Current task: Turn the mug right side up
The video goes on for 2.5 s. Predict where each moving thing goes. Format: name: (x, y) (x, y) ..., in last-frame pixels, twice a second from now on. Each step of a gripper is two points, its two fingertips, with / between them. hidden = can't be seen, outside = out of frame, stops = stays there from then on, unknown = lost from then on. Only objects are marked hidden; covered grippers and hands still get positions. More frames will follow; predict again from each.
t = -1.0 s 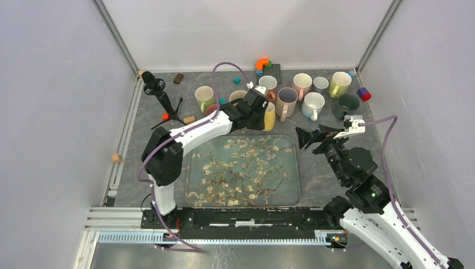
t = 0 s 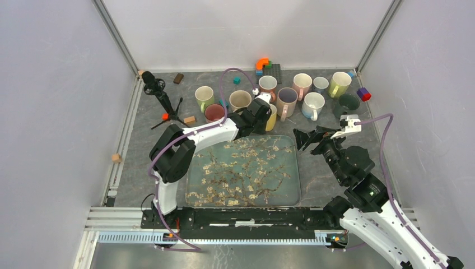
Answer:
robot's left gripper: (262, 127)/(265, 128) (255, 125)/(271, 129) (248, 110)/(268, 115) (224, 115)/(244, 121) (211, 119)/(233, 124) (209, 121)/(231, 126)
robot's right gripper: (294, 128)/(315, 126) (292, 128)/(313, 126) (291, 126)/(312, 124) (292, 117)/(315, 113) (285, 116)/(307, 112) (285, 116)/(307, 112)

